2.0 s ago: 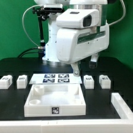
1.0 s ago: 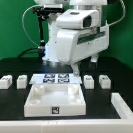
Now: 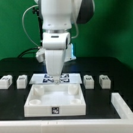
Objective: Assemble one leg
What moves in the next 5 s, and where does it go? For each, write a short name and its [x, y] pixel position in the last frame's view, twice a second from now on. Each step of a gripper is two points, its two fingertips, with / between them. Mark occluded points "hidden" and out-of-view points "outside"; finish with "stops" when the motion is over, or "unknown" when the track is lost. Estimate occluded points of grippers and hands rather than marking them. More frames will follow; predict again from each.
white square tabletop: [55, 100] [55, 100] [59, 101] [70, 103] [82, 106] [90, 108] stops
gripper: [59, 82]/[62, 75] [55, 94]/[54, 87] [55, 91]/[54, 89] [54, 91]/[54, 90] [72, 97]/[72, 96] [84, 99]/[83, 98] [84, 100]/[83, 97] [84, 103]/[82, 94] [87, 94]/[87, 86] [98, 81]/[110, 75] [99, 78]/[117, 75]

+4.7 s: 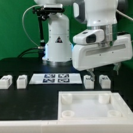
white table leg with tags: [105, 82] [105, 82] [105, 82] [105, 82] [105, 82] [106, 82] [104, 75] [101, 69] [101, 72] [109, 68] [116, 64]
gripper: [96, 81]/[111, 76] [100, 76]/[119, 73] [101, 75]/[119, 74] [100, 79]/[118, 77] [99, 80]/[116, 79] [103, 80]/[112, 80] [103, 80]/[111, 80] [98, 67]/[106, 66] [96, 63]/[105, 62] [102, 57]/[112, 56] [111, 54]/[122, 53]

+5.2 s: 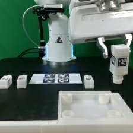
white table leg with tags: [119, 63] [118, 71] [116, 90] [116, 96] [116, 99] [116, 100] [116, 100] [116, 100] [116, 100] [116, 100] [114, 99]
gripper: [111, 58]/[122, 56] [110, 64]/[122, 63] [108, 83]/[120, 82] [108, 89]/[119, 88] [107, 92]/[121, 90] [101, 93]/[126, 89] [101, 90]/[127, 86] [99, 87]/[126, 83] [101, 94]/[128, 89] [108, 93]/[121, 91] [108, 90]/[121, 91]

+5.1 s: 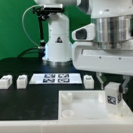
white table leg with tags: [113, 99] [114, 99] [116, 99] [116, 99] [117, 99] [116, 99] [114, 100] [116, 100] [119, 100] stops
gripper: [108, 90]/[120, 91] [111, 89]/[118, 93] [115, 89]/[121, 93] [103, 88]/[128, 93] [105, 91]/[132, 91] [109, 92]/[122, 92] [109, 92]/[121, 93] [111, 91]/[121, 94] [121, 91]/[123, 96] [108, 89]/[125, 97] [104, 92]/[131, 95]

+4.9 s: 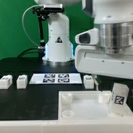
white table leg with tags: [119, 100] [117, 100] [116, 100] [117, 100] [117, 100] [117, 100] [115, 100] [115, 101] [116, 101] stops
gripper: [104, 91]/[129, 95] [107, 93]/[128, 95] [113, 93]/[123, 96] [119, 94]/[121, 98] [110, 94]/[130, 99] [106, 94]/outside [112, 95]/[124, 97] [115, 95]/[119, 99] [110, 95]/[124, 98] [103, 96]/[132, 96] [107, 95]/[131, 97]

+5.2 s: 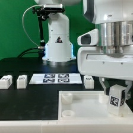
white table leg with tags: [117, 101] [118, 101] [117, 102] [117, 102] [117, 102] [117, 102] [117, 102] [116, 102] [116, 102] [115, 102] [114, 101]
gripper: [111, 95]/[124, 97] [114, 95]/[118, 99] [114, 95]/[120, 99] [106, 95]/[131, 99] [104, 96]/[130, 97] [111, 95]/[122, 98] [117, 94]/[118, 98] [113, 94]/[121, 102] [105, 95]/[127, 100] [101, 99]/[129, 99] [109, 98]/[120, 100]

